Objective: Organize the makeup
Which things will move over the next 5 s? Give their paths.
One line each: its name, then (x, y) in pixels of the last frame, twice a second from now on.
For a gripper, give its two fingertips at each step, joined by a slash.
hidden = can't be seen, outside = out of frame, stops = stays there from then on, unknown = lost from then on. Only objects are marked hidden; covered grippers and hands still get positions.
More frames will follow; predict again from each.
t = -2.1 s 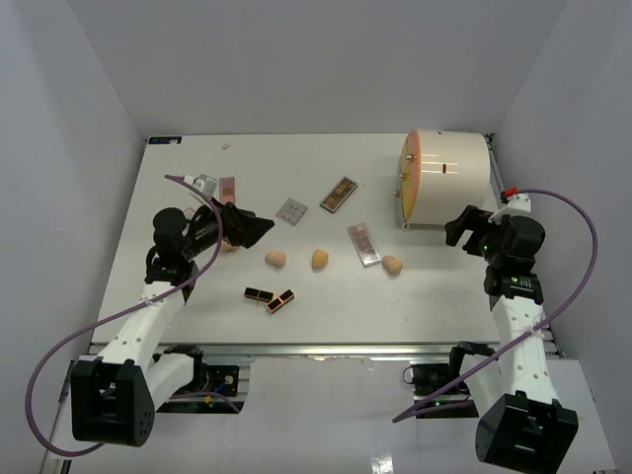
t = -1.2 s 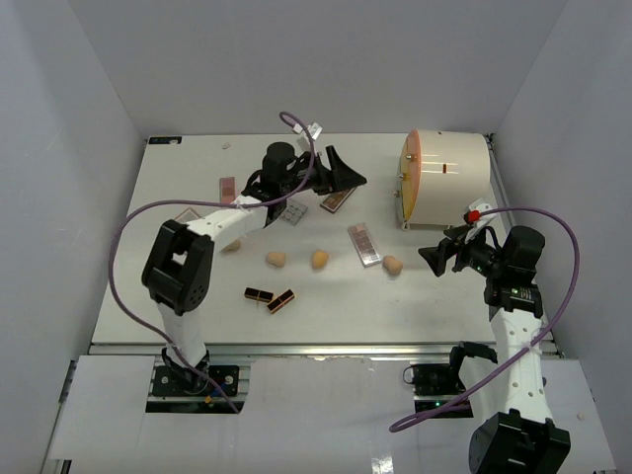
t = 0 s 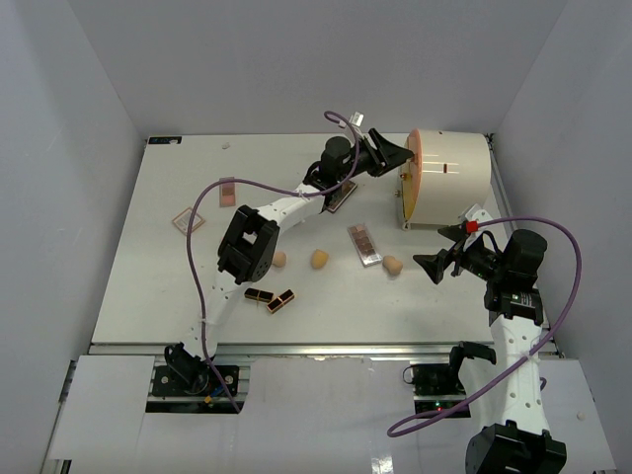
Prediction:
orange drawer: (415, 164) (415, 164) (414, 164) (409, 168) (402, 173) stops
robot's left gripper: (405, 160)/(413, 153) (408, 157)/(412, 152) (410, 158)/(413, 154) (405, 164)/(407, 161) (387, 170)/(390, 167) (377, 172)/(381, 168) (362, 172)/(373, 162) (294, 173)/(311, 172) (257, 224)/(281, 233) (241, 227)/(269, 237) (240, 227)/(267, 236)
robot's right gripper: (414, 254)/(438, 230) (414, 254)/(438, 230) (414, 254)/(438, 230) (414, 254)/(438, 230) (414, 254)/(438, 230) (414, 255)/(438, 231) (412, 259)/(434, 233) (408, 270)/(425, 242) (388, 298)/(396, 266) (389, 278)/(403, 252) (391, 272)/(398, 260)

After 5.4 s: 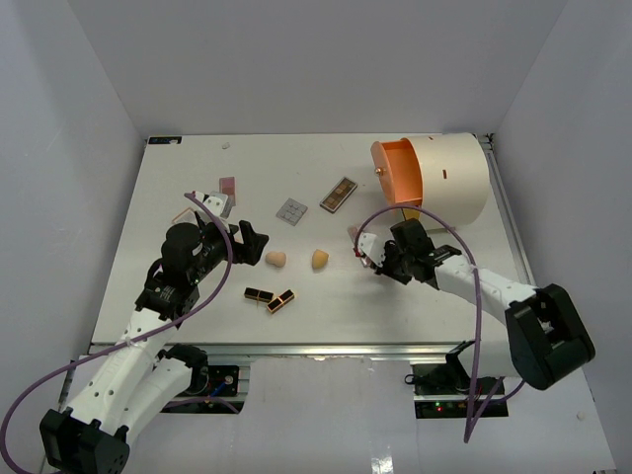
beige makeup sponge: hidden (369, 213) (399, 147) hidden hidden hidden hidden hidden hidden hidden hidden
yellow-orange makeup sponge: (319, 259) (319, 259) (319, 259) (319, 259) (319, 259) (319, 259) (319, 259) (319, 259) (317, 260) (335, 209) (385, 142)
robot's left gripper: (239, 226)/(267, 236) (239, 227)/(267, 236) (240, 227)/(268, 236) (242, 228)/(269, 238) (244, 229)/(271, 239) (256, 235)/(280, 247) (294, 260)/(313, 266) (310, 249)/(326, 252) (317, 251)/(323, 252) (326, 221)/(327, 221) (394, 131)/(395, 131)
robot's right gripper: (388, 273)/(390, 268) (372, 219)/(373, 215) (401, 151)/(405, 148) (401, 154)/(408, 148) (397, 161)/(411, 150) (398, 165)/(417, 148) (393, 265)/(404, 239) (403, 269)/(415, 244) (404, 269)/(416, 243) (406, 267)/(419, 243) (409, 265)/(423, 241)

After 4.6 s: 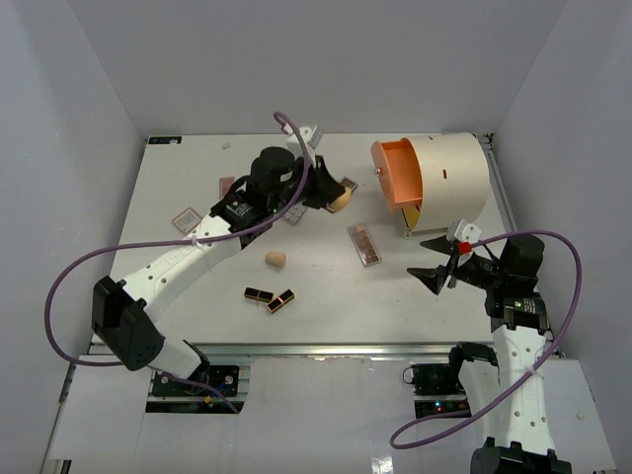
yellow-orange makeup sponge: (339, 199) (389, 145) (402, 157) (402, 159) hidden (413, 165) (404, 167) (409, 168) (413, 168) hidden (412, 168)
beige makeup sponge: (275, 259) (275, 259) (275, 259) (275, 259) (275, 259) (275, 259) (275, 259) (275, 259) (284, 250) (349, 172) (415, 157)
robot's left gripper: (343, 187)/(344, 187) (403, 139)/(404, 139) (400, 144)/(405, 144) (396, 143)/(413, 145) (357, 148)/(379, 156) (242, 221)/(271, 229) (205, 223)/(236, 225) (208, 223)/(239, 226) stops
robot's right gripper: (407, 267)/(420, 242) (409, 265)/(423, 241) (410, 264)/(424, 241) (411, 264)/(426, 240) (405, 274)/(416, 246) (344, 283)/(345, 257) (284, 259)/(291, 239) (274, 264)/(282, 248) (279, 261)/(280, 260) (357, 173)/(357, 171) (414, 164)/(416, 163)

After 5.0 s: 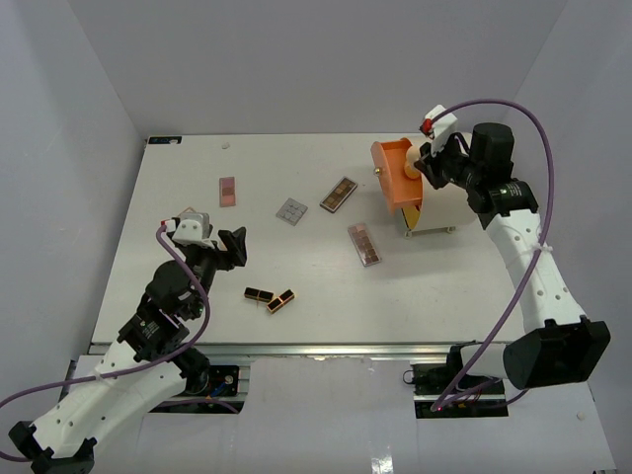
beige makeup sponge: (416, 156) (405, 164) (405, 172) (406, 181) (407, 190) stops
beige makeup sponge: hidden hidden hidden hidden (229, 244) (229, 244) (234, 242) (268, 218) (355, 163) (409, 147) (405, 148)
robot's left gripper: (212, 224)/(244, 226) (213, 224)/(245, 227) (216, 224)/(247, 227) (242, 233)/(264, 236) (217, 242)/(232, 235) (216, 243)/(229, 234) (226, 243)/(227, 242) (260, 215)/(260, 215) (365, 152)/(365, 152) (410, 145)/(410, 145) (399, 145)/(399, 145)
robot's right gripper: (415, 163)/(417, 161) (404, 172)/(410, 167) (400, 171)/(415, 158) (386, 274)/(391, 251) (390, 275)/(398, 252) (391, 273)/(400, 250) (393, 272)/(402, 248) (395, 270)/(404, 247) (401, 265)/(413, 243) stops

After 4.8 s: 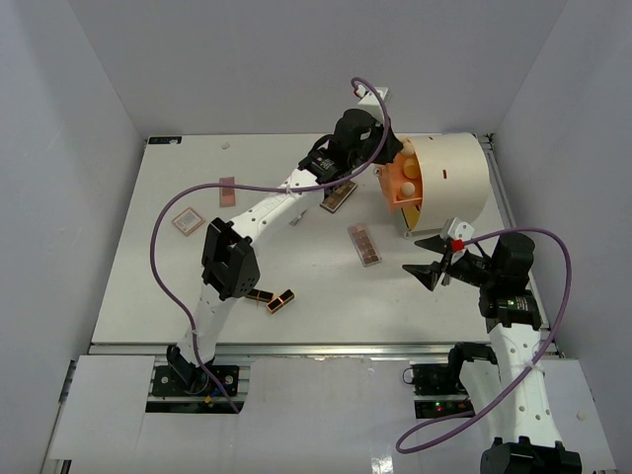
beige makeup sponge: (405, 148) hidden hidden (393, 155) hidden (393, 155) hidden hidden hidden hidden hidden
robot's left gripper: (401, 145)/(401, 145) (394, 147)/(403, 149) (394, 141)/(408, 144) (315, 149)/(346, 160) (246, 226)/(274, 234) (238, 222)/(267, 229) (235, 222)/(264, 228) (234, 221)/(263, 227) (234, 221)/(263, 227) (234, 221)/(263, 227) (267, 221)/(291, 231)
robot's right gripper: (403, 264)/(415, 242) (403, 264)/(415, 242) (404, 263)/(417, 241) (403, 264)/(413, 242) (372, 214)/(376, 202) (339, 202)/(344, 192) (361, 190)/(369, 182) (374, 190)/(392, 175) (384, 191)/(406, 175) (382, 192)/(405, 175) (393, 212)/(414, 181)

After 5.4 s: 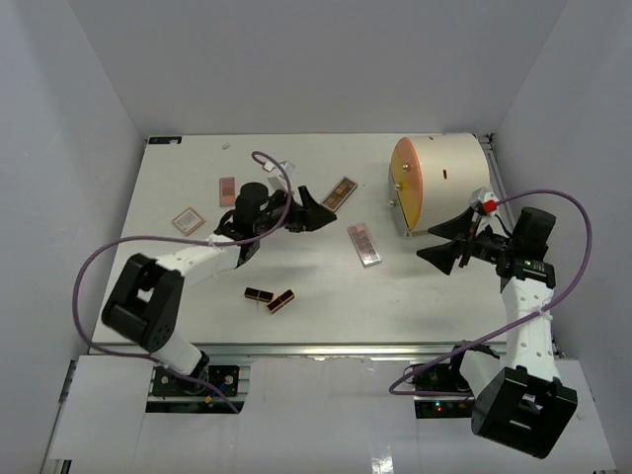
yellow drawer: (404, 189) (404, 189) (404, 189) (404, 189) (403, 189) (390, 192) (386, 193) stops
robot's left gripper: (319, 216)/(336, 216) (377, 194)/(391, 189) (391, 186)/(401, 180) (394, 189)/(401, 184) (397, 189)/(400, 186) (371, 193)/(374, 191) (362, 195)/(366, 192) (348, 189)/(361, 183) (276, 186)/(300, 192) (197, 224)/(233, 229) (155, 238)/(192, 234)
robot's right gripper: (417, 249)/(428, 228) (419, 254)/(429, 229) (419, 254)/(428, 229) (419, 254)/(428, 230) (420, 253)/(429, 229) (420, 252)/(430, 229) (421, 252)/(431, 228) (420, 252)/(432, 228) (385, 277)/(388, 242) (333, 316)/(315, 287) (295, 309)/(277, 282)

